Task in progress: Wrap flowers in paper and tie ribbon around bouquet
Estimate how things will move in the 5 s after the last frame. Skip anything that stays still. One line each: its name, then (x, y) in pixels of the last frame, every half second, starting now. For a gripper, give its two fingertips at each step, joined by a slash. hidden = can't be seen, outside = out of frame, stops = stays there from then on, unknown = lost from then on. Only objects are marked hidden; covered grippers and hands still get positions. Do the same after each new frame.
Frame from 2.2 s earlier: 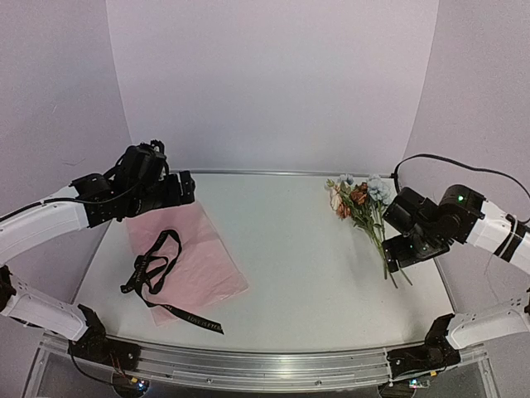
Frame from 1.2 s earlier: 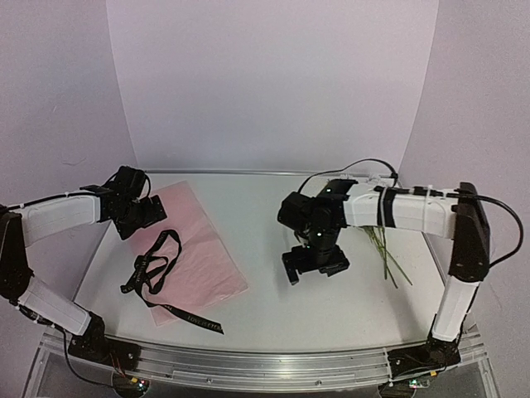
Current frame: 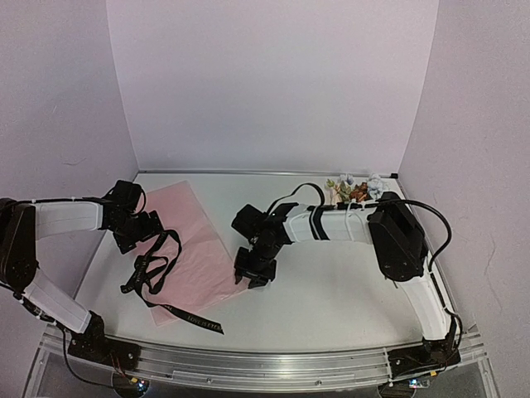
pink wrapping paper: (181, 253) (181, 253) (181, 253) (181, 253) (181, 253) (181, 253) (181, 253) (182, 253) (183, 254) (184, 254) (193, 255)
left gripper: (126, 252)/(161, 230) (126, 254)/(161, 232) (127, 257)/(162, 235) (129, 261)/(164, 240) (130, 263)/(165, 242) (130, 263)/(165, 242) (130, 263)/(165, 242) (131, 261)/(168, 243) (138, 264)/(176, 253) (148, 277)/(164, 273) (154, 267)/(164, 261)
right gripper: (237, 283)/(251, 288) (239, 281)/(253, 287) (241, 280)/(254, 287) (237, 279)/(249, 287) (237, 280)/(249, 288) (237, 281)/(249, 290) (237, 282)/(245, 289) (238, 282)/(240, 285) (240, 280)/(243, 283) (242, 280)/(244, 282) (251, 276)/(254, 279)

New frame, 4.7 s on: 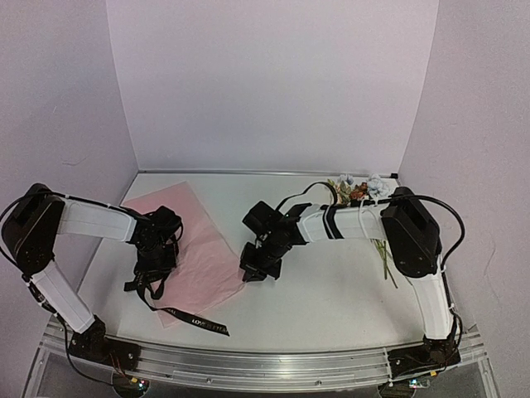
pink wrapping paper: (184, 255) (198, 255) (211, 255) (217, 257) (216, 269) (221, 277) stops
black printed ribbon: (164, 287) (154, 289) (145, 291) (138, 292) stops
left gripper: (151, 280)/(157, 279) (156, 260)/(168, 252) (161, 239)/(178, 225) (176, 230)/(195, 211) (177, 255)/(198, 238) (156, 274)/(182, 262) (153, 273)/(180, 261) (153, 270)/(180, 260) (153, 269)/(181, 260) (153, 269)/(181, 259) (168, 259)/(192, 244)
right gripper: (243, 279)/(245, 282) (255, 275)/(258, 278) (268, 270)/(271, 273) (274, 271)/(277, 274) (277, 287)/(280, 290) (282, 299)/(292, 301) (283, 301)/(300, 302) (288, 304)/(304, 306) (291, 306)/(305, 310) (289, 307)/(300, 311) (275, 300)/(283, 304)

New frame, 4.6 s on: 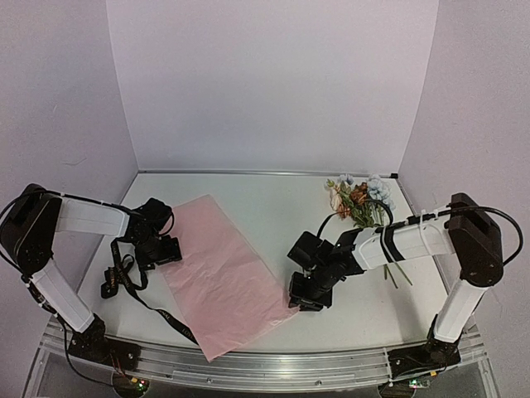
pink wrapping paper: (221, 277) (219, 280) (217, 283) (217, 288) (219, 295) (221, 303) (221, 307) (219, 308) (220, 308) (217, 300) (214, 292)
left gripper: (153, 269)/(181, 259) (171, 257)/(194, 241) (188, 246)/(208, 224) (201, 244)/(219, 222) (211, 253)/(229, 237) (221, 261)/(239, 252) (214, 270)/(236, 261) (211, 279)/(234, 261) (222, 289)/(250, 272) (218, 281)/(237, 269) (214, 273)/(223, 266)
right gripper: (289, 307)/(300, 311) (273, 299)/(281, 303) (257, 291)/(262, 295) (251, 293)/(254, 296) (253, 303)/(257, 306) (255, 314)/(259, 316) (256, 313)/(260, 315) (258, 318)/(263, 320) (263, 318)/(267, 320) (268, 312)/(277, 315) (273, 305)/(287, 309)

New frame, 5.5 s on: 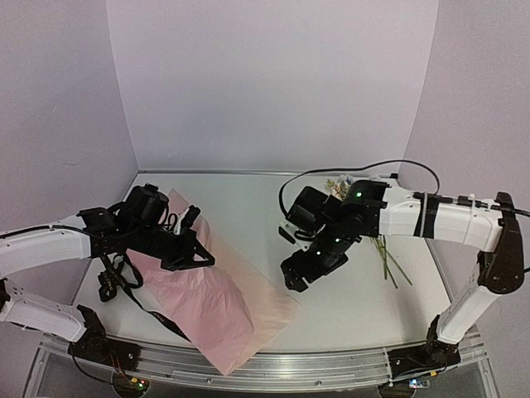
pink wrapping paper: (214, 285) (226, 283) (237, 280) (207, 268) (199, 264) (205, 258) (225, 255) (244, 259) (250, 256) stops
left gripper: (212, 264)/(214, 260) (198, 270)/(201, 267) (185, 277)/(187, 273) (157, 305)/(161, 301) (160, 307)/(164, 303) (166, 309)/(169, 306) (187, 309)/(190, 306) (194, 311)/(198, 308) (186, 308)/(190, 305) (180, 305)/(184, 302) (178, 305)/(181, 302)
right gripper: (288, 288)/(303, 291) (301, 285)/(320, 285) (314, 281)/(337, 279) (285, 285)/(308, 280) (278, 298)/(297, 291) (277, 275)/(300, 269) (281, 253)/(306, 247) (288, 256)/(314, 252) (300, 266)/(325, 264) (303, 268)/(331, 266) (311, 268)/(338, 265)

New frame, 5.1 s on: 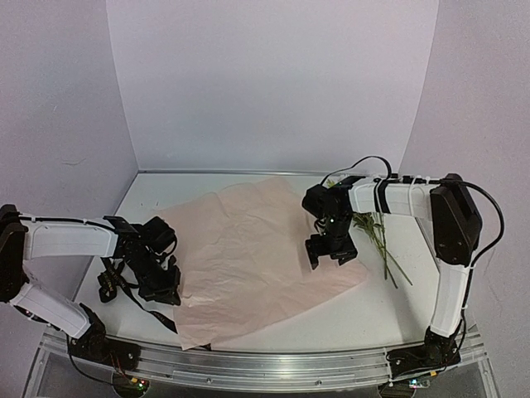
pink wrapping paper: (248, 258) (245, 257) (244, 247) (242, 229) (239, 228) (234, 230) (230, 233) (234, 242) (237, 251) (240, 260) (240, 260)
left gripper: (177, 305)/(181, 303) (166, 296)/(169, 294) (165, 257)/(169, 255) (169, 214)/(173, 213) (174, 205)/(179, 204) (181, 204)/(185, 203) (187, 203)/(191, 202) (212, 219)/(216, 218) (237, 234)/(242, 233) (263, 250)/(267, 248) (261, 234)/(265, 231)
right gripper: (314, 269)/(340, 265) (329, 284)/(345, 282) (296, 309)/(313, 307) (282, 278)/(308, 279) (284, 264)/(306, 268) (290, 258)/(302, 264) (296, 251)/(298, 260) (309, 250)/(320, 258) (322, 248)/(342, 255) (335, 247)/(364, 253) (350, 237)/(375, 247)

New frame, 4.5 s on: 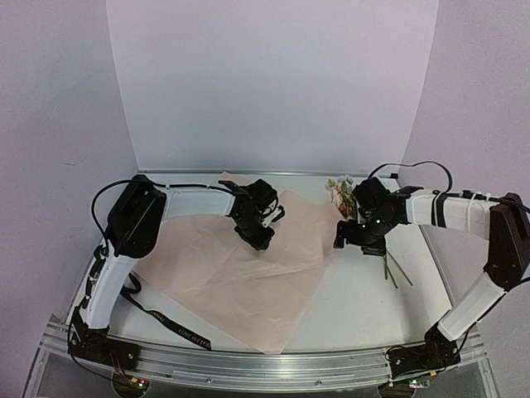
pink wrapping paper: (240, 260) (240, 260) (240, 260) (240, 260) (240, 260) (241, 259) (241, 259) (242, 259) (245, 257) (252, 252) (259, 247)
bunch of flowers: (366, 213) (366, 213) (366, 213) (366, 213) (366, 213) (368, 216) (372, 220) (376, 225) (373, 223) (363, 213) (352, 203)
left gripper: (263, 250)/(267, 248) (261, 234)/(265, 231) (260, 218)/(264, 215) (260, 209)/(264, 206) (261, 209)/(264, 206) (237, 224)/(242, 218) (197, 248)/(206, 239) (156, 272)/(169, 259) (140, 281)/(154, 267) (154, 269)/(163, 260) (168, 257)/(172, 252)
right gripper: (335, 247)/(364, 253) (350, 237)/(375, 247) (364, 227)/(387, 240) (371, 225)/(392, 240) (370, 232)/(388, 247) (368, 238)/(383, 250) (366, 243)/(376, 251) (363, 248)/(370, 252) (359, 247)/(364, 250) (353, 239)/(357, 242) (346, 231)/(351, 234)

